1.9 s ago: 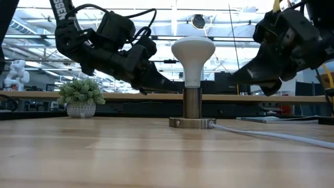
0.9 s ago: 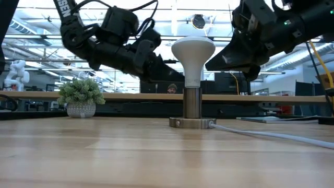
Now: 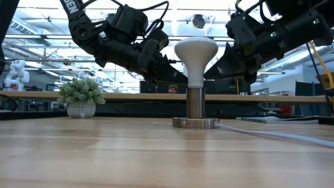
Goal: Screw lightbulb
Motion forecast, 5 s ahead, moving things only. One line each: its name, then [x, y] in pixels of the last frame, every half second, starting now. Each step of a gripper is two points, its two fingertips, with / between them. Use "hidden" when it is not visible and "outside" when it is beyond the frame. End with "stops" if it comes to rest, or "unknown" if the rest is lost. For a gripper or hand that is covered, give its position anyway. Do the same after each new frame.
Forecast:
white lightbulb: [196, 63] [204, 61] [205, 62] [205, 63] [203, 65] [204, 64] [203, 63] [204, 63] [210, 64] [216, 96] [224, 107]
metal lamp base with cord: [196, 110] [204, 110] [205, 110] [205, 110] [202, 110] [203, 110] [205, 110] [204, 110] [200, 110] stops
robot's left gripper: [190, 82]/[190, 82] [187, 89]/[187, 89] [196, 89]/[196, 89] [197, 88]/[197, 88] [189, 92]/[189, 92] [196, 80]/[196, 80] [192, 88]/[192, 88] [195, 80]/[195, 80] [196, 77]/[196, 77] [196, 78]/[196, 78] [190, 74]/[190, 74]
robot's right gripper: [203, 78]/[203, 78] [213, 86]/[213, 86] [207, 77]/[207, 77] [213, 84]/[213, 84] [213, 87]/[213, 87] [210, 85]/[210, 85] [217, 91]/[217, 91] [211, 79]/[211, 79] [212, 82]/[212, 82] [213, 83]/[213, 83] [224, 92]/[224, 92]

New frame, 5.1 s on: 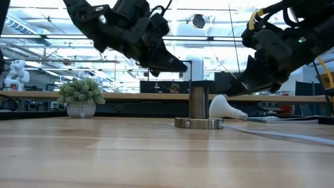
white lightbulb: [226, 108] [233, 109] stops
robot's left gripper: [186, 69]/[186, 69] [143, 54]/[143, 54] [96, 64]/[96, 64] [79, 90]/[79, 90] [80, 89]/[80, 89] [73, 94]/[73, 94] [72, 87]/[72, 87] stops
robot's right gripper: [226, 95]/[226, 95] [238, 105]/[238, 105] [239, 106]/[239, 106] [239, 107]/[239, 107] [239, 107]/[239, 107] [239, 107]/[239, 107] [238, 107]/[238, 107] [244, 104]/[244, 104] [242, 91]/[242, 91] [246, 70]/[246, 70] [253, 58]/[253, 58]

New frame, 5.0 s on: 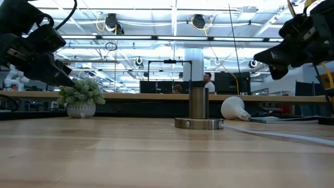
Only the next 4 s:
robot's right gripper: [253, 58]/[253, 58] [280, 33]/[280, 33] [263, 51]/[263, 51] stops

